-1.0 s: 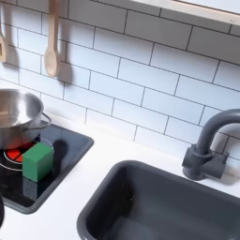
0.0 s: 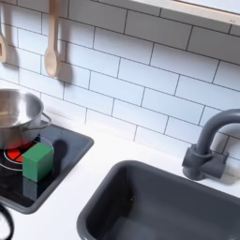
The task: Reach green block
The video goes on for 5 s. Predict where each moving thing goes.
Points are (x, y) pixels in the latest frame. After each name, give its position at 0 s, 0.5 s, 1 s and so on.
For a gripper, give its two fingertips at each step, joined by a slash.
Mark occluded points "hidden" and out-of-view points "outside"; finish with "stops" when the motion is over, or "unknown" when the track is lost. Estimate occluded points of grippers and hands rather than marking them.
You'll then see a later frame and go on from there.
black robot gripper: outside outside (2, 210)/(32, 223) (8, 173)/(52, 185) (13, 155)/(57, 166) (16, 144)/(57, 155) (17, 146)/(57, 157) (19, 150)/(57, 162) (21, 157)/(58, 168) (25, 159)/(61, 172) (27, 160)/(62, 174)

